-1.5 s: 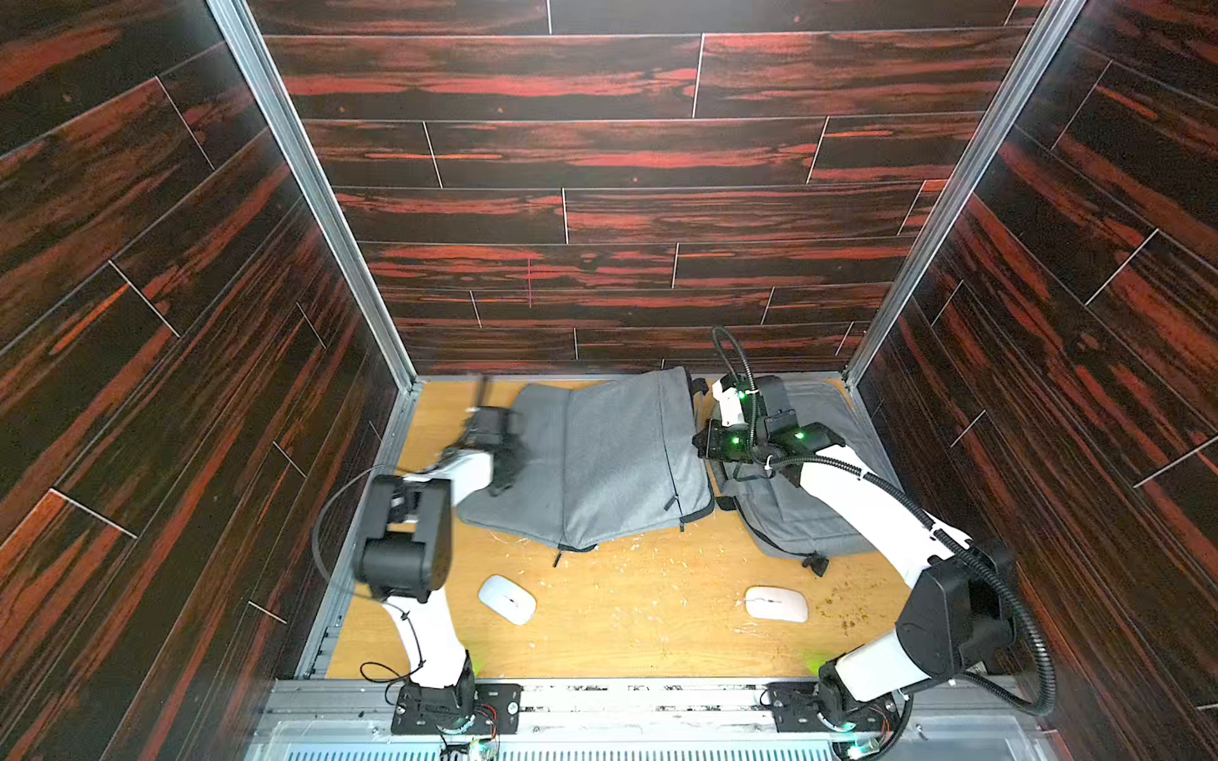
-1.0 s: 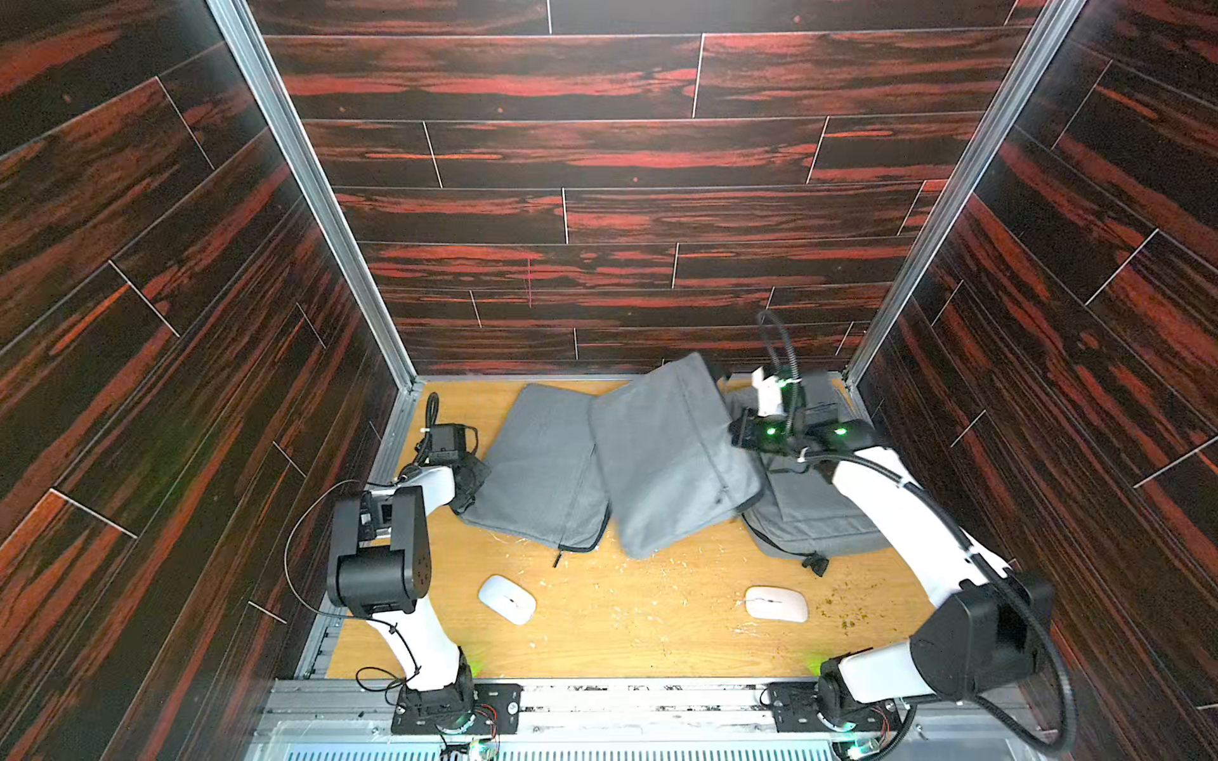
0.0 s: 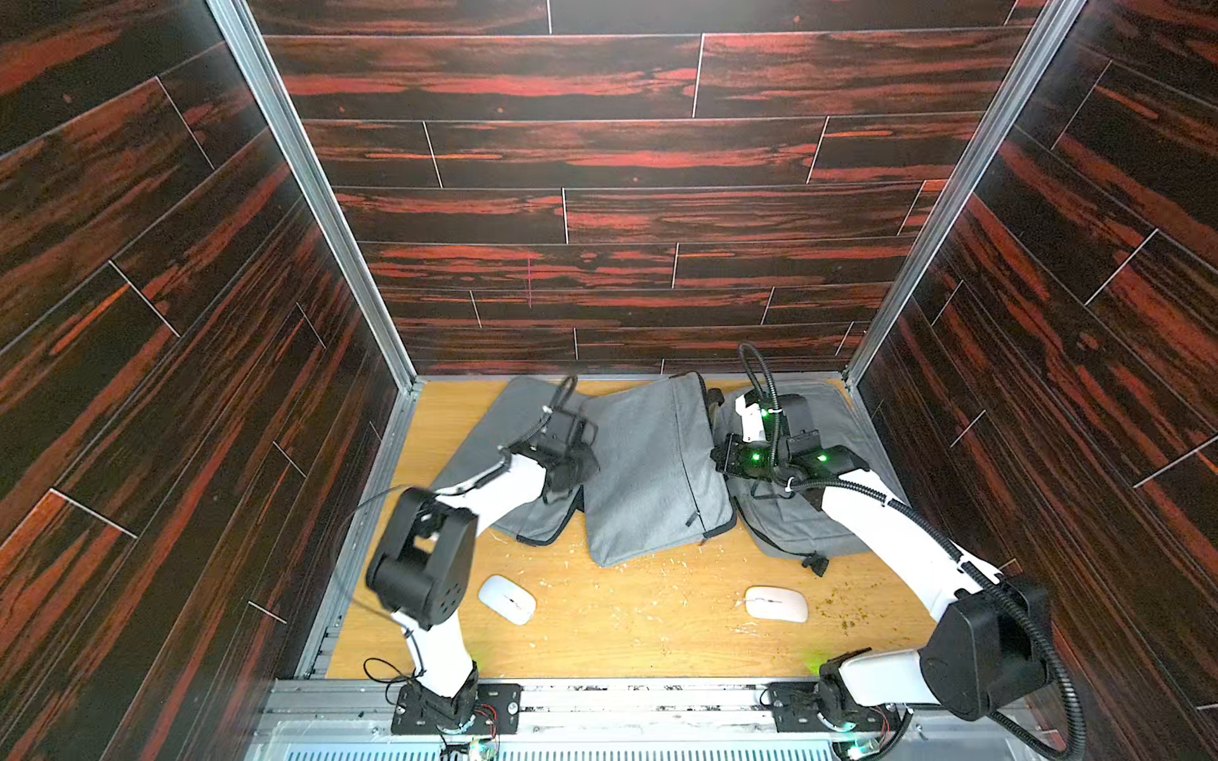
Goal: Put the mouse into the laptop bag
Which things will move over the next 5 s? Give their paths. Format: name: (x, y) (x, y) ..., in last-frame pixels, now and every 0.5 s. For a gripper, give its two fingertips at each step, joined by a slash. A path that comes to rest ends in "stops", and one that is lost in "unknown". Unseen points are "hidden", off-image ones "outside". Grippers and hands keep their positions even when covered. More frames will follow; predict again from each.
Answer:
grey laptop bag with black zipper: (653, 466) (650, 470) (648, 473) (633, 482) (619, 491) (619, 491) (619, 491) (619, 491) (623, 482) (604, 478) (579, 476)
plain grey laptop sleeve: (514, 457) (503, 449) (491, 441) stops
robot's left gripper: (584, 466)/(585, 466) (546, 475)/(547, 474) (511, 474)/(512, 474) (532, 472)/(533, 471) (544, 484)/(556, 475) (530, 512)/(560, 495) (528, 557)/(563, 537) (537, 561)/(571, 543) (561, 544)/(562, 543) (547, 501)/(550, 500) (502, 487)/(504, 485)
robot's right gripper: (712, 453)/(712, 453) (724, 449)/(724, 449) (714, 445)/(714, 445) (679, 492)/(680, 493) (677, 503)/(691, 504) (652, 591)/(668, 585) (656, 579)/(681, 574) (681, 517)/(705, 520) (675, 492)/(688, 495) (679, 480)/(680, 480) (630, 495)/(631, 496)

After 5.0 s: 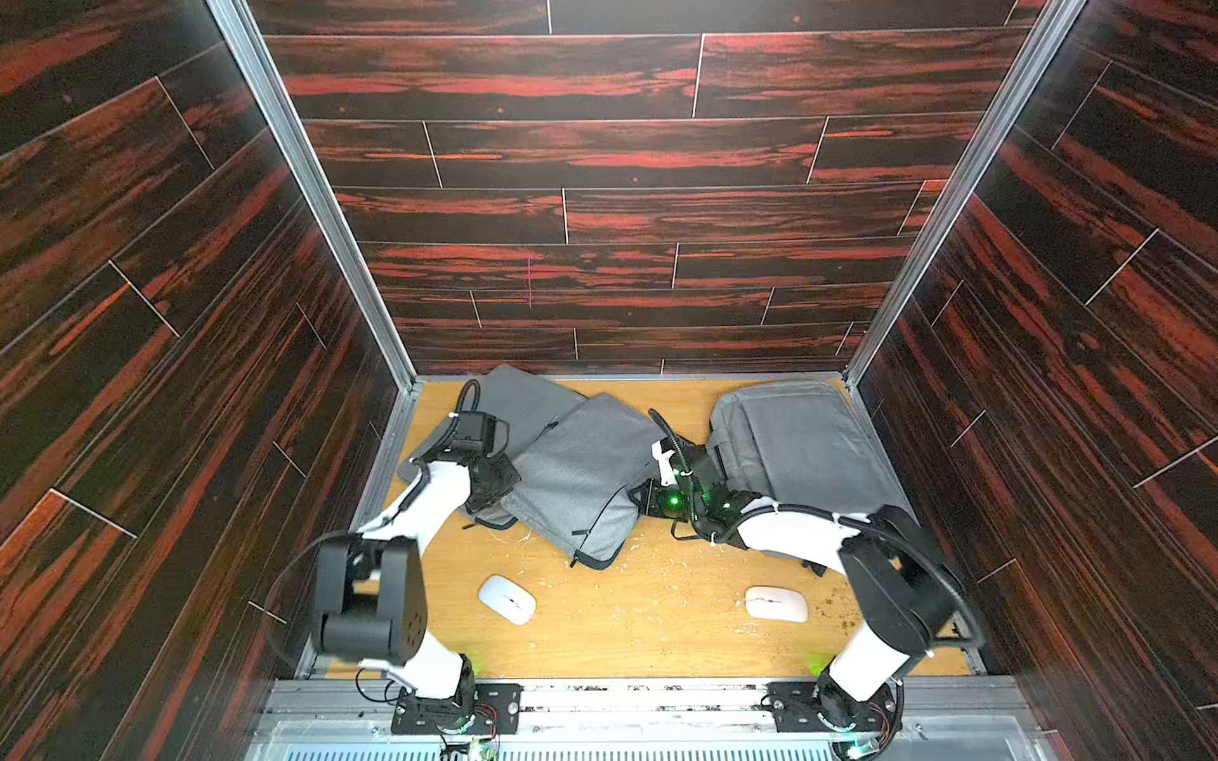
grey laptop bag with black zipper: (579, 476) (584, 475) (590, 474) (590, 472) (599, 466) stops
robot's left gripper: (502, 487)/(504, 485) (471, 479)/(498, 458) (493, 544)/(520, 522) (518, 544)/(544, 525) (545, 526)/(547, 525) (551, 507)/(553, 506) (551, 506)/(554, 505) (552, 502)/(554, 501) (553, 505)/(555, 503) (558, 513)/(560, 511) (561, 526)/(563, 525)
robot's right gripper: (630, 495)/(631, 496) (619, 522)/(636, 521) (586, 573)/(586, 573) (565, 578)/(575, 574) (566, 580)/(578, 575) (574, 572)/(593, 567) (575, 548)/(597, 542) (583, 527)/(590, 525) (587, 531)/(591, 530) (601, 542)/(605, 542) (596, 548)/(600, 548)

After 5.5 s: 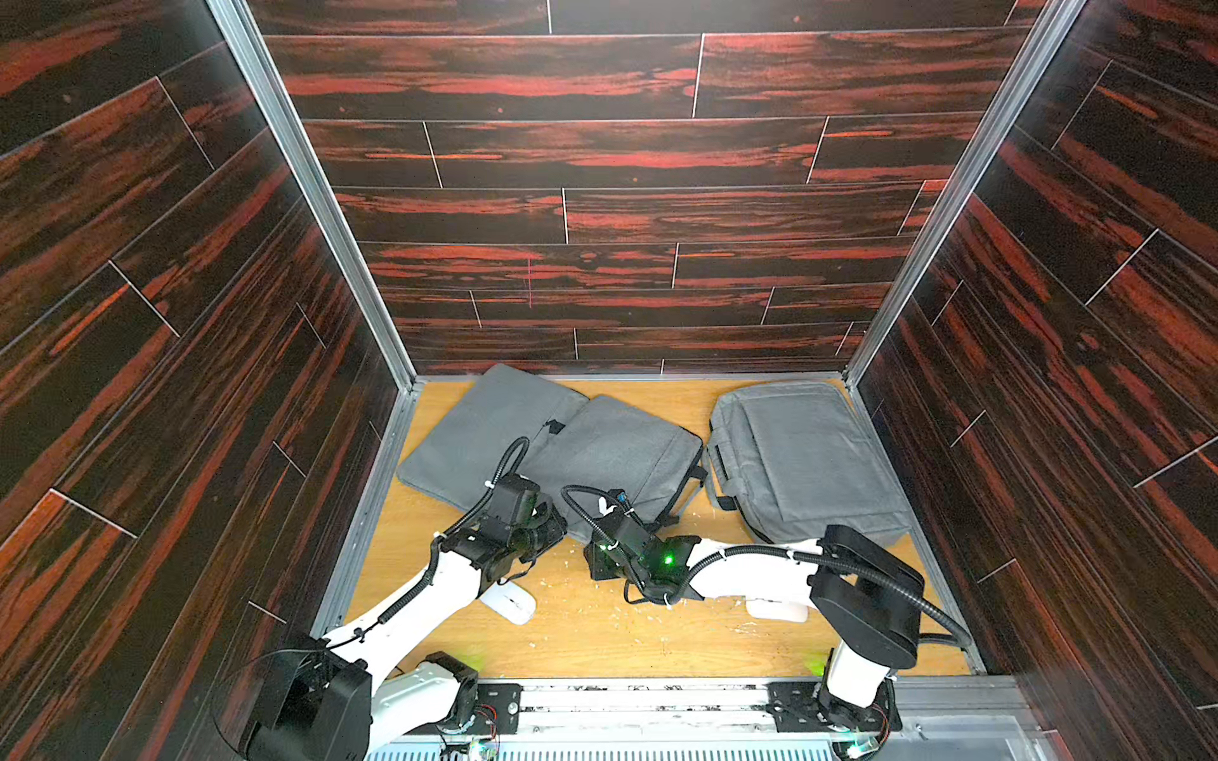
grey laptop bag with black zipper: (609, 468) (611, 470) (590, 472) (582, 473) (576, 474) (576, 476) (578, 480) (571, 486) stops
robot's left gripper: (564, 525)/(566, 523) (562, 526)/(564, 525) (535, 526)/(537, 524) (514, 522)/(516, 520) (489, 540)/(513, 516) (517, 569)/(547, 546) (532, 548)/(535, 546) (519, 544)/(521, 542) (508, 549)/(510, 546) (506, 545)/(509, 542) (484, 535)/(509, 514)
robot's right gripper: (586, 551)/(600, 549) (597, 554)/(600, 553) (598, 567)/(598, 567) (597, 574)/(597, 574) (583, 579)/(583, 579) (567, 585)/(567, 585) (573, 590)/(573, 590) (627, 550)/(627, 550) (672, 506)/(672, 506) (692, 464)/(692, 464) (661, 518)/(675, 518)

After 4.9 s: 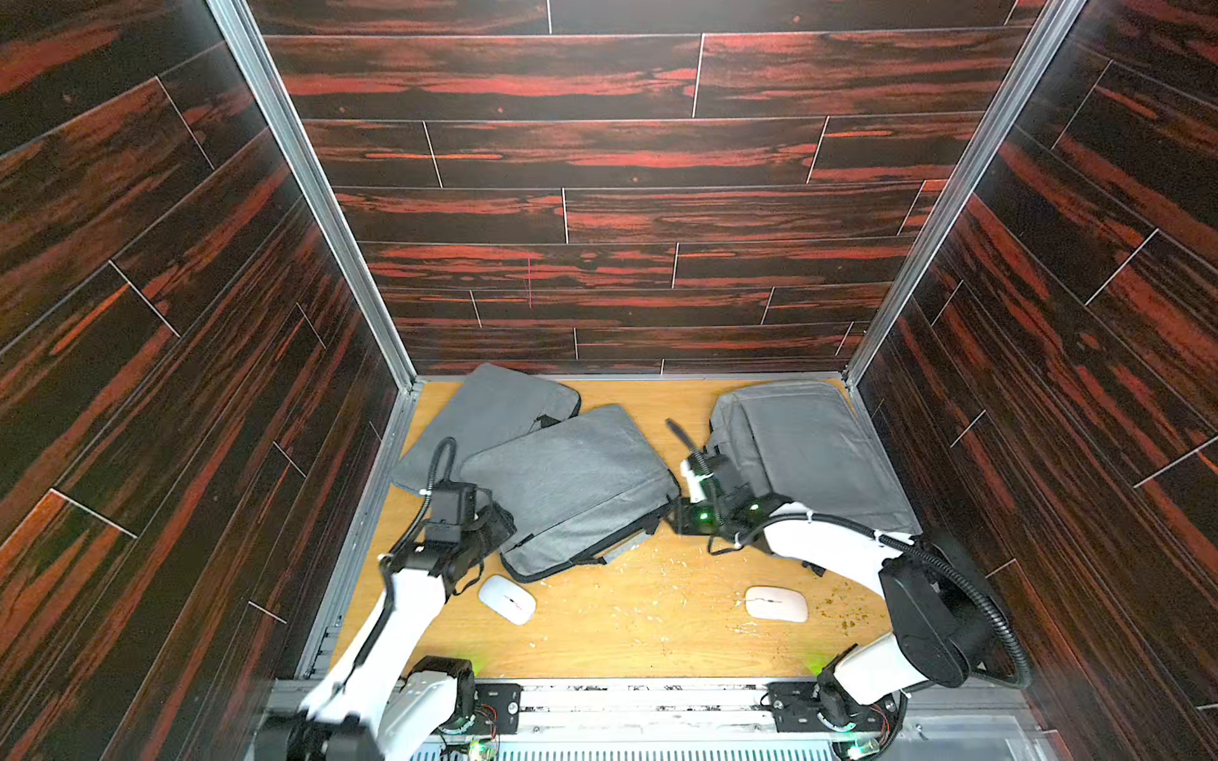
grey laptop bag with black zipper: (567, 489) (567, 489) (567, 488) (573, 481) (583, 476) (592, 472) (599, 472) stops
robot's left gripper: (487, 537)/(510, 518) (522, 539)/(537, 530) (555, 535)/(564, 530) (562, 537)/(565, 535) (578, 527)/(579, 527) (579, 526)/(580, 525) (582, 524)/(583, 524) (576, 524)/(577, 524) (543, 545)/(566, 533) (533, 562)/(562, 548) (528, 563)/(562, 553)
robot's right gripper: (666, 516)/(680, 516) (663, 501)/(677, 500) (663, 499)/(672, 498) (677, 492)/(677, 492) (699, 482)/(699, 482) (705, 485)/(705, 485) (718, 481)/(718, 481) (724, 469)/(737, 472) (652, 533)/(670, 532) (634, 543)/(672, 544) (646, 528)/(646, 528)

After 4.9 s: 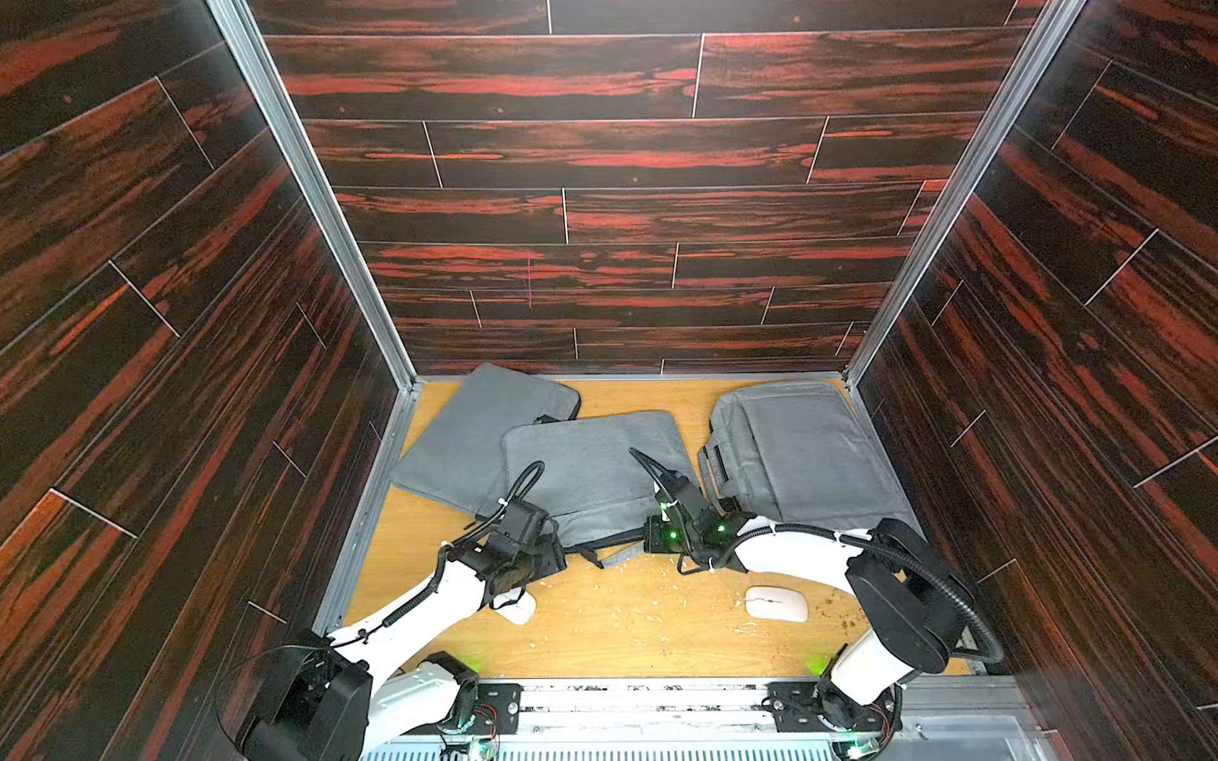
grey laptop bag with black zipper: (601, 479) (599, 478) (599, 478) (599, 478) (602, 478) (606, 480) (614, 480) (627, 482) (638, 485) stops
robot's left gripper: (531, 564)/(562, 553) (527, 530)/(565, 527) (539, 503)/(577, 510) (567, 493)/(593, 502) (591, 496)/(594, 496) (594, 490)/(596, 490) (598, 491)/(600, 491) (626, 495)/(628, 495) (640, 499)/(642, 499) stops
robot's right gripper: (645, 534)/(645, 534) (651, 485)/(652, 485) (652, 479)/(654, 479) (653, 478)/(656, 478) (649, 473)/(665, 477) (687, 524)/(708, 533) (687, 502)/(692, 505) (711, 414)/(726, 418) (753, 523)/(780, 530) (755, 589)/(795, 607) (758, 591)/(797, 616)

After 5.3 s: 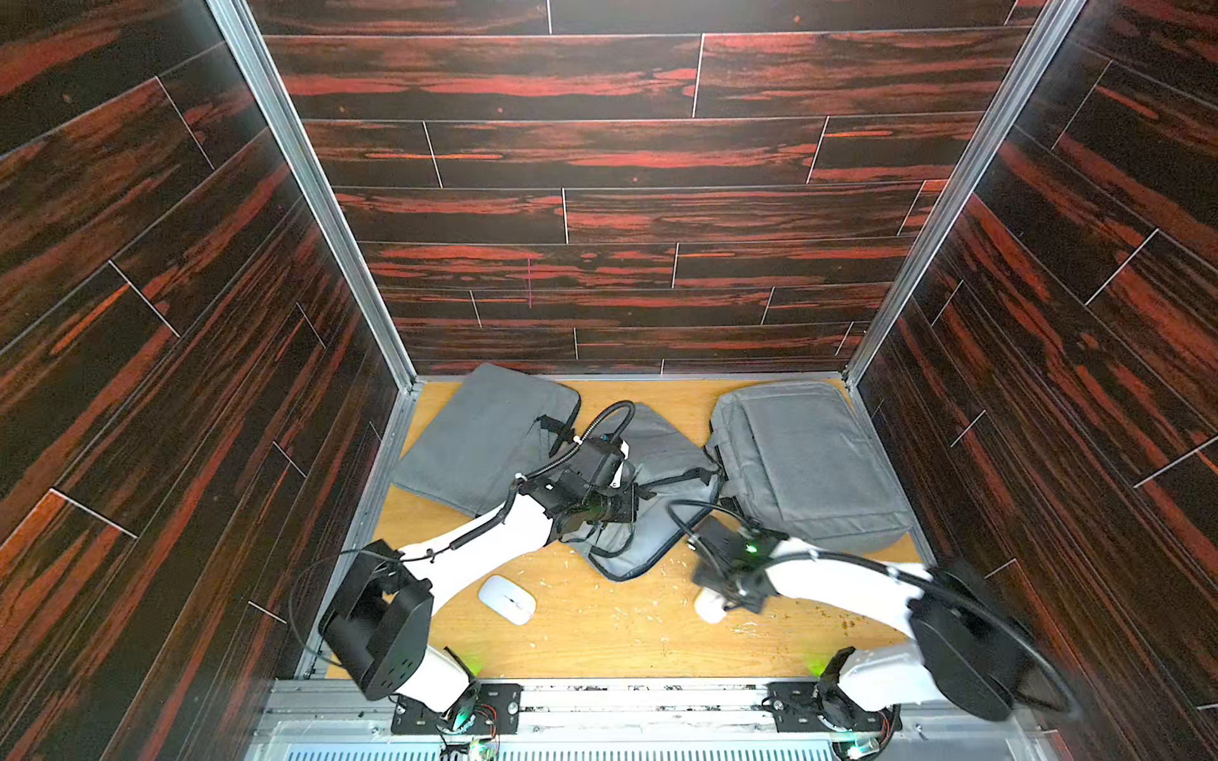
pale pink mouse: (716, 595) (700, 590) hidden hidden hidden hidden (634, 548) stops
robot's right gripper: (706, 576)/(744, 594) (678, 537)/(716, 546) (671, 606)/(715, 604) (678, 609)/(715, 609) (678, 599)/(703, 596) (647, 580)/(670, 570) (619, 564)/(644, 549) (623, 573)/(652, 558) (656, 587)/(656, 587) (623, 544)/(626, 543) (660, 562)/(666, 562)

